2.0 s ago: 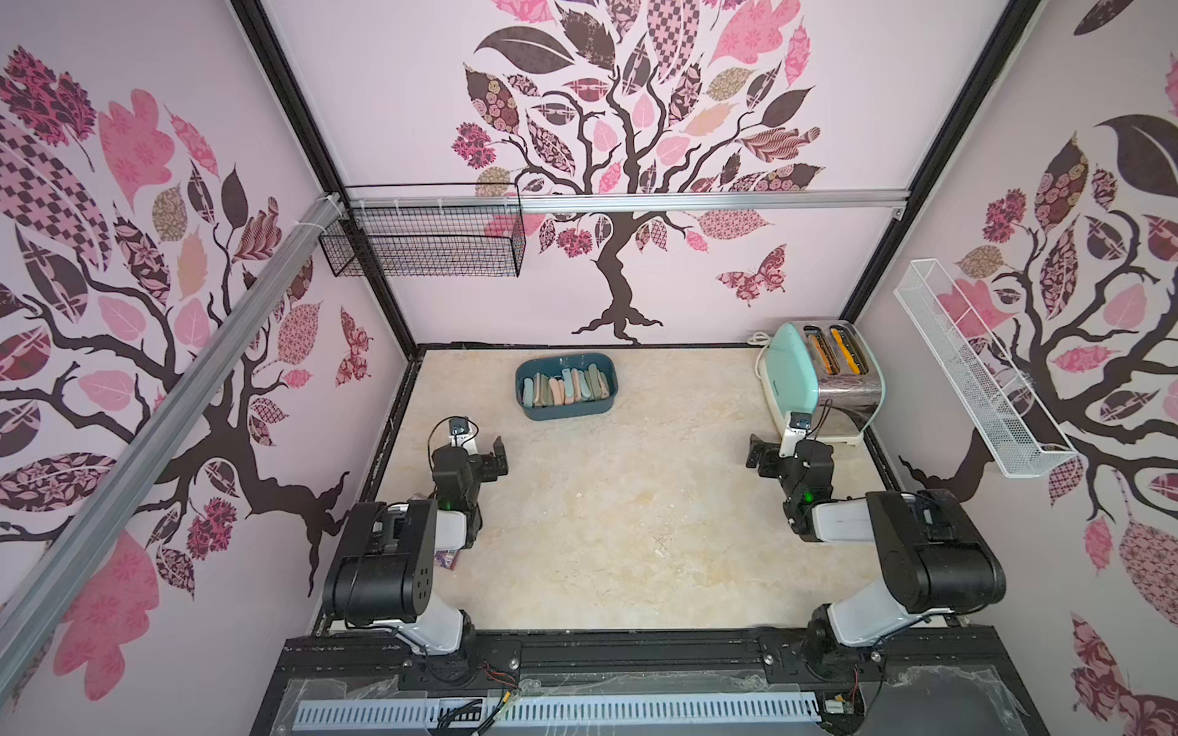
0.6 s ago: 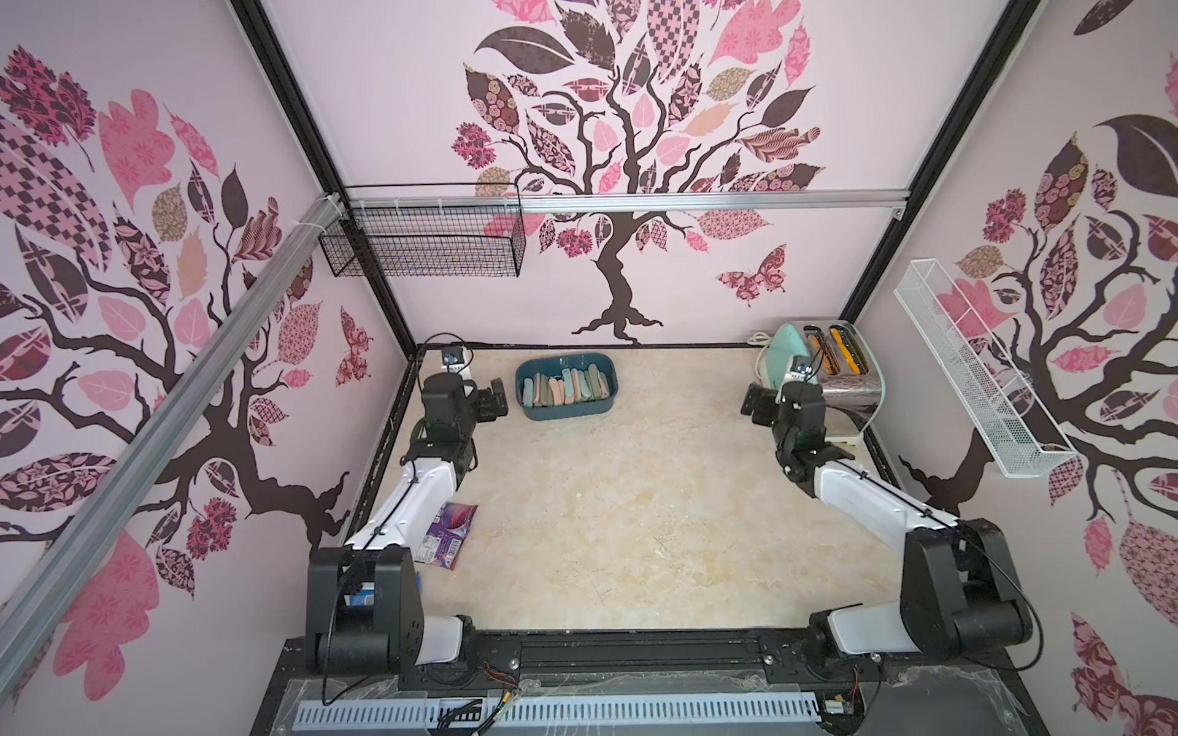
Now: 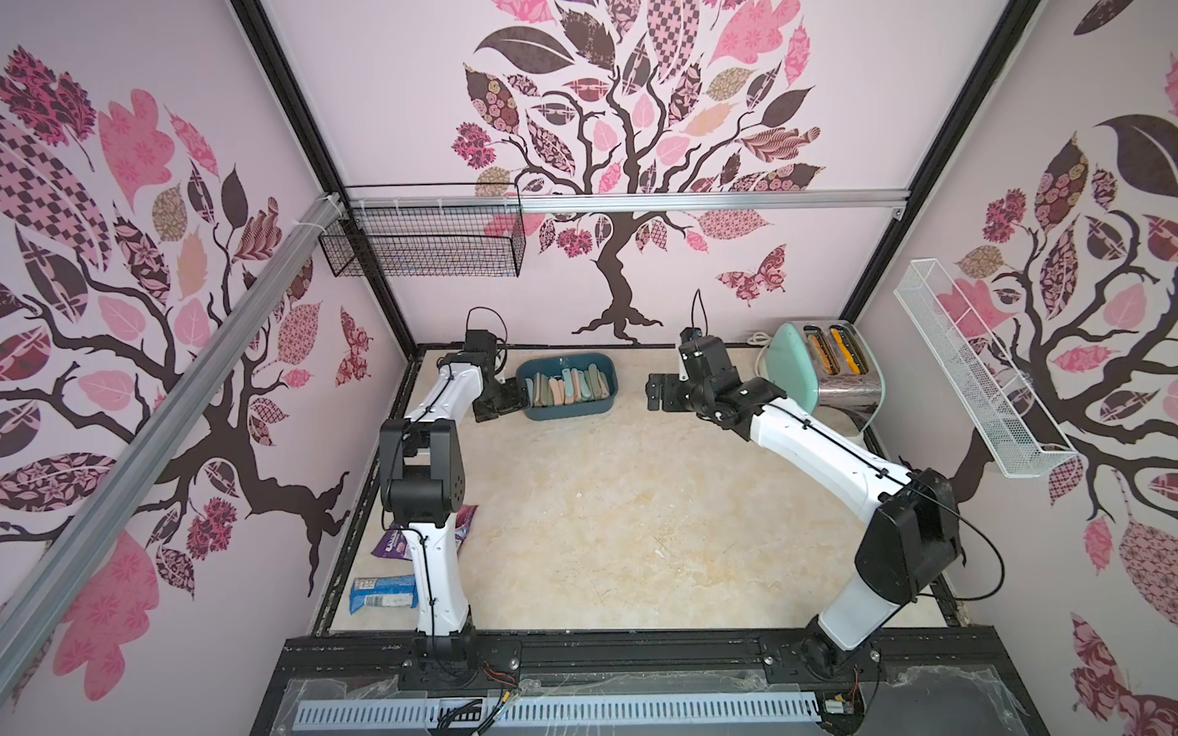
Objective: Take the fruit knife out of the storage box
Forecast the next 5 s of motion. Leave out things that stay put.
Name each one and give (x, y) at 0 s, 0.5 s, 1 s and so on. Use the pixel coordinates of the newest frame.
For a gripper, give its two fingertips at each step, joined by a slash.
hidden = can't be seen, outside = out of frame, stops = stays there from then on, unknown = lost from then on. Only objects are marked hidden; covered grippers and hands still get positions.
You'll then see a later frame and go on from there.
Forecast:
dark teal storage box: (565, 385) (565, 385) (564, 389) (560, 403) (592, 438) (632, 484) (644, 502) stops
light blue fruit knife: (561, 388) (561, 388) (561, 393) (561, 407) (594, 443) (635, 490) (650, 508) (649, 507) (648, 506) stops
pink fruit knife: (569, 385) (569, 385) (568, 389) (567, 403) (599, 436) (641, 482) (658, 501) stops
mint green fruit knife: (578, 383) (578, 383) (577, 387) (575, 398) (605, 431) (646, 477) (664, 496) stops
peach fruit knife: (556, 390) (556, 390) (555, 395) (551, 410) (583, 449) (620, 498) (632, 515) stops
robot's left gripper: (495, 412)/(527, 403) (497, 412)/(528, 403) (502, 414)/(526, 405) (512, 421)/(522, 418) (545, 469)/(557, 466) (583, 524)/(596, 521) (582, 509)/(611, 507) (537, 523)/(580, 522) stops
robot's right gripper: (649, 386)/(691, 387) (647, 391)/(690, 390) (643, 392)/(685, 391) (643, 387)/(686, 386) (652, 423)/(692, 420) (658, 475)/(698, 469) (658, 488)/(691, 483) (631, 489)/(642, 485) (636, 488)/(646, 483) (639, 493)/(647, 489) (641, 482)/(649, 478)

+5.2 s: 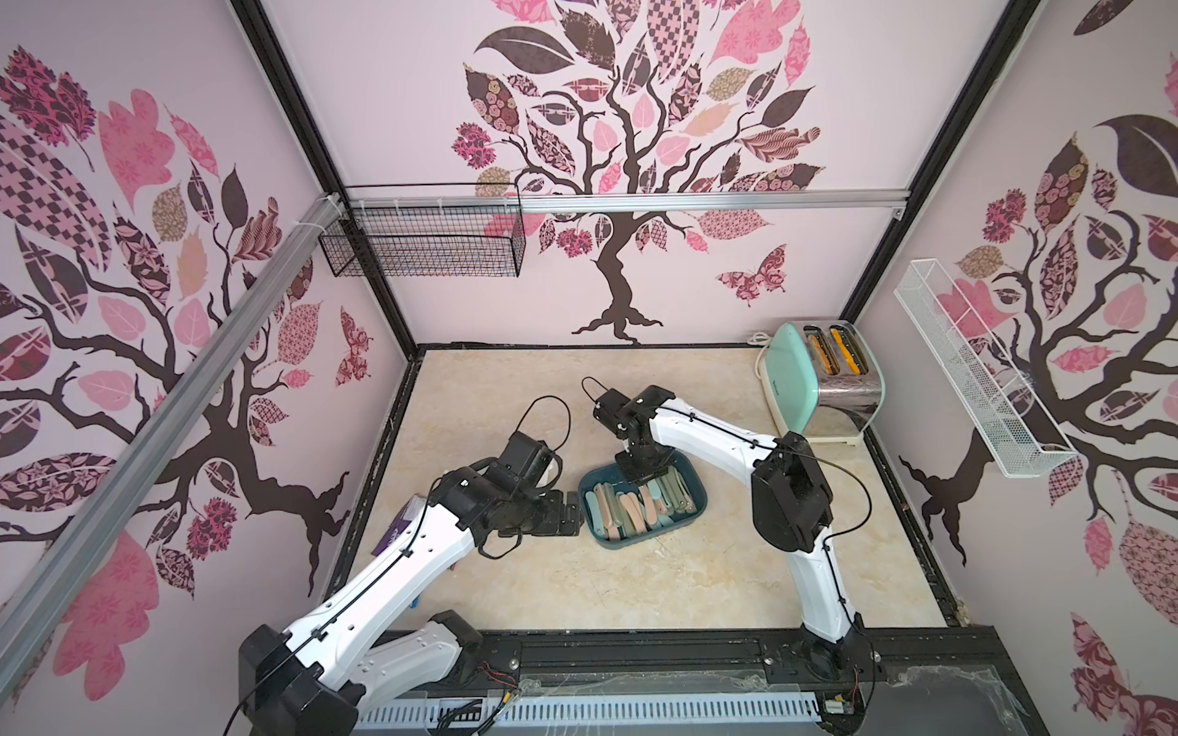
light blue fruit knife: (653, 491) (673, 421) (710, 414) stops
robot's left gripper: (534, 520)/(582, 519) (561, 463)/(609, 464) (601, 421)/(645, 420) (611, 425)/(653, 424) (606, 436)/(648, 435) (579, 458)/(625, 456) (545, 506)/(594, 506) (538, 513)/(588, 514) stops
robot's right gripper: (643, 480)/(652, 477) (666, 407)/(675, 405) (704, 416)/(713, 416) (699, 418)/(707, 419) (698, 420)/(713, 420) (700, 402)/(714, 404) (662, 475)/(672, 473) (640, 497)/(647, 495) stops

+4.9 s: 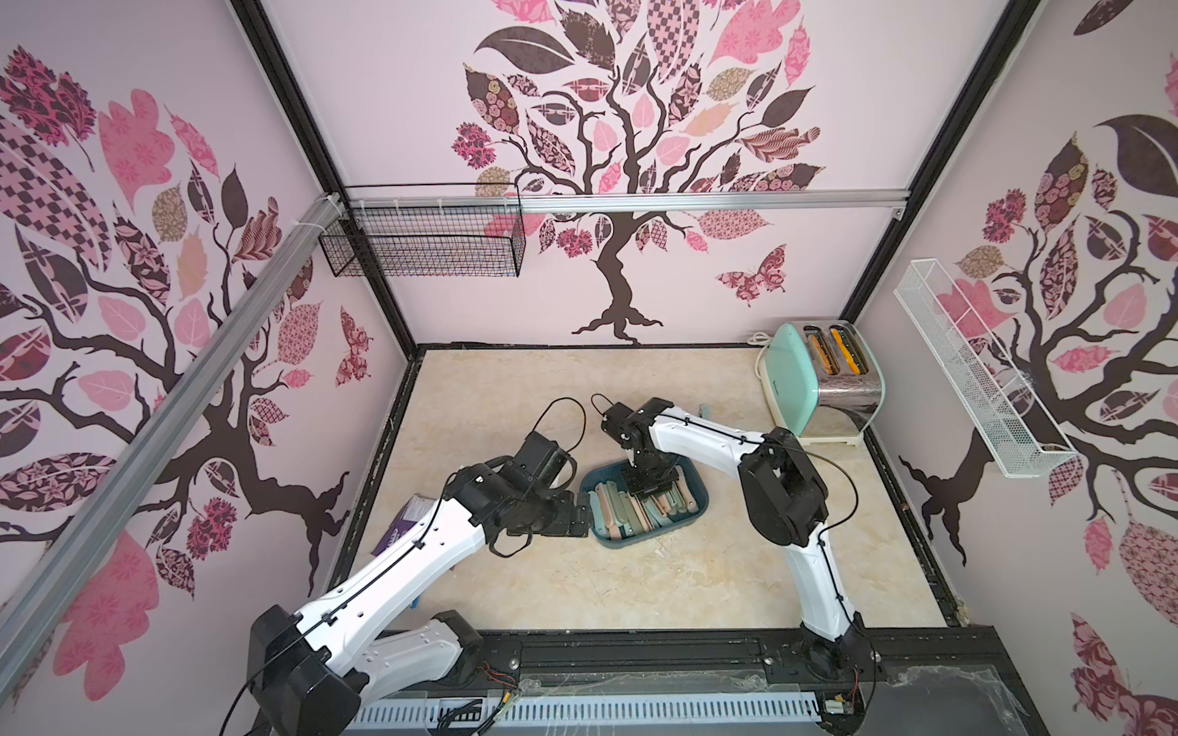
pink fruit knife: (655, 502) (655, 500) (657, 491) (667, 449) (694, 421) (694, 420) (694, 420) (694, 420) (694, 420) hidden hidden
robot's left gripper: (542, 520)/(590, 521) (543, 522)/(592, 521) (553, 504)/(602, 505) (571, 479)/(619, 482) (611, 440)/(655, 439) (615, 425)/(654, 414) (616, 433)/(654, 421) (609, 445)/(647, 433) (583, 474)/(624, 464) (559, 508)/(601, 499) (557, 509)/(600, 501)
robot's right gripper: (644, 500)/(656, 496) (651, 499)/(654, 498) (651, 484)/(654, 483) (657, 448)/(660, 448) (693, 415)/(695, 415) (691, 422)/(694, 423) (687, 416)/(694, 418) (698, 399)/(705, 401) (676, 435)/(683, 435) (660, 475)/(669, 473) (652, 479)/(661, 476)

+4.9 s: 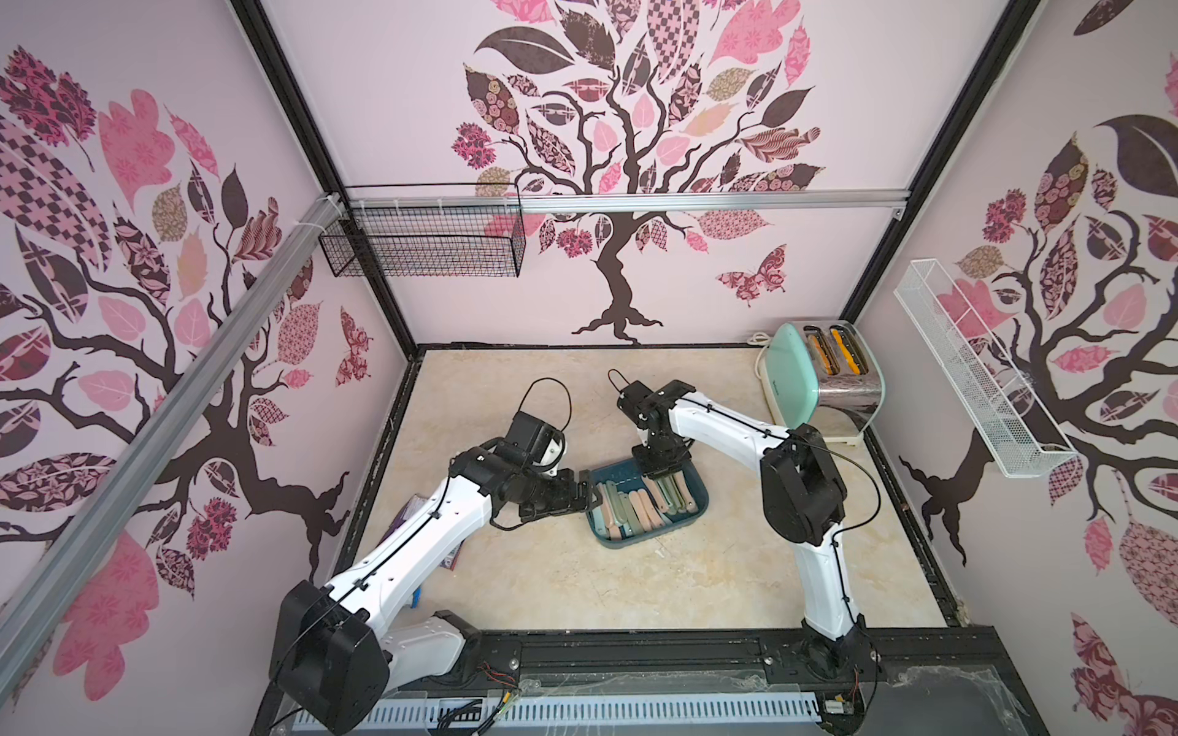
mint green fruit knife: (663, 491) (663, 491) (663, 491) (663, 486) (663, 478) (673, 443) (679, 418) (677, 418) (679, 418) (679, 418) hidden
robot's left gripper: (557, 509)/(601, 501) (556, 513)/(599, 505) (555, 516)/(598, 508) (555, 514)/(599, 506) (565, 493)/(608, 486) (593, 449)/(634, 440) (614, 425)/(653, 414) (616, 431)/(654, 419) (610, 450)/(648, 438) (603, 445)/(642, 434) (572, 484)/(614, 475)
robot's right gripper: (654, 478)/(662, 476) (654, 483)/(661, 480) (656, 484)/(663, 480) (657, 480)/(659, 479) (660, 466)/(662, 465) (675, 414)/(677, 414) (676, 411)/(679, 412) (673, 411)/(677, 412) (676, 407)/(686, 409) (673, 391)/(708, 398) (628, 468)/(671, 462)

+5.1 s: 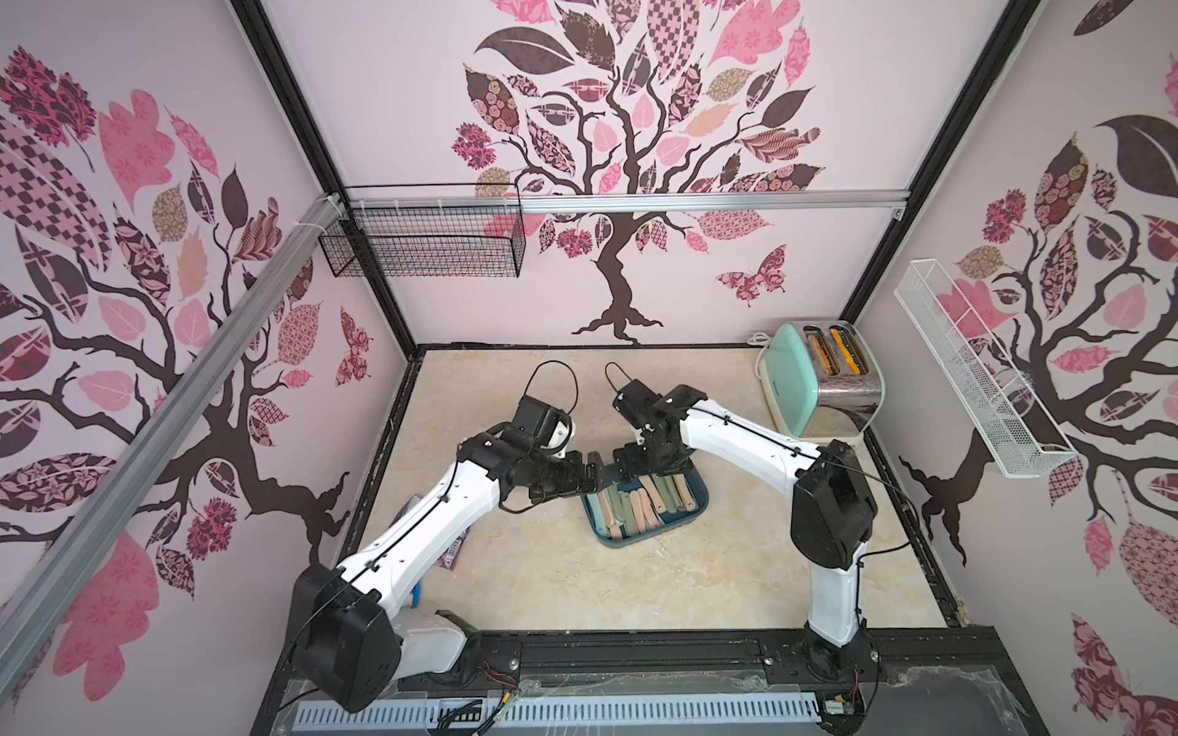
peach fruit knife: (642, 510) (642, 510) (642, 510) (642, 510) (642, 510) (642, 510) (643, 510) (644, 510) (655, 496) (670, 462) (685, 451)
robot's left gripper: (568, 489)/(610, 481) (544, 518)/(588, 511) (543, 521)/(587, 514) (543, 522)/(587, 515) (543, 522)/(588, 515) (543, 523)/(588, 516) (544, 523)/(588, 515) (547, 521)/(590, 513) (554, 510)/(598, 501) (579, 473)/(621, 462) (629, 448)/(670, 439)
robot's right gripper: (624, 479)/(667, 471) (619, 502)/(649, 495) (627, 508)/(642, 504) (632, 509)/(640, 506) (631, 509)/(640, 507) (628, 509)/(636, 506) (625, 509)/(632, 506) (632, 506)/(639, 504) (645, 493)/(652, 491) (654, 454)/(661, 453) (713, 423)/(720, 423)

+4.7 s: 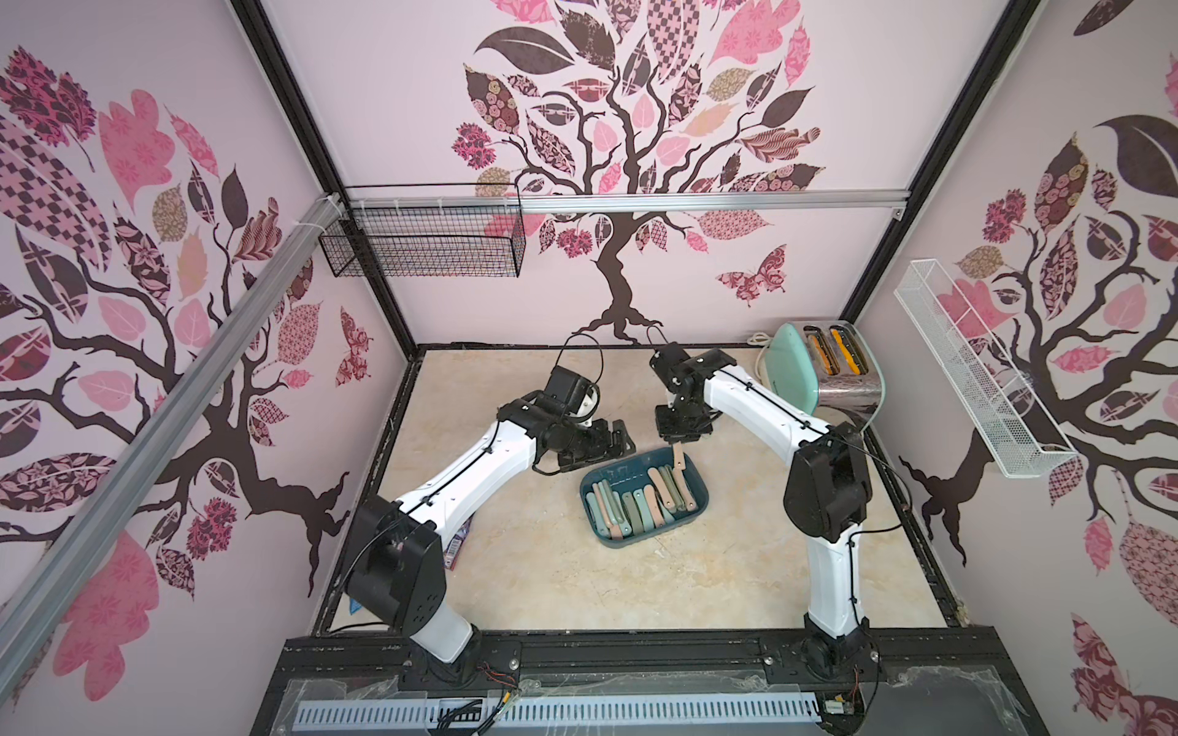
peach fruit knife: (677, 451) (689, 451) (701, 452) (712, 453) stops
robot's left gripper: (593, 459)/(634, 448) (633, 450)/(674, 442) (634, 451)/(675, 442) (633, 454)/(674, 446) (625, 454)/(666, 447) (577, 488)/(620, 482) (556, 512)/(600, 505) (557, 511)/(602, 504) (558, 506)/(603, 500) stops
robot's right gripper: (671, 441)/(679, 440) (715, 426)/(722, 426) (711, 448)/(718, 448) (707, 451)/(716, 451) (706, 435)/(724, 435) (667, 456)/(683, 454) (657, 484)/(665, 481) (655, 495)/(667, 490) (657, 487)/(663, 485) (652, 477)/(658, 475) (650, 475)/(656, 473)

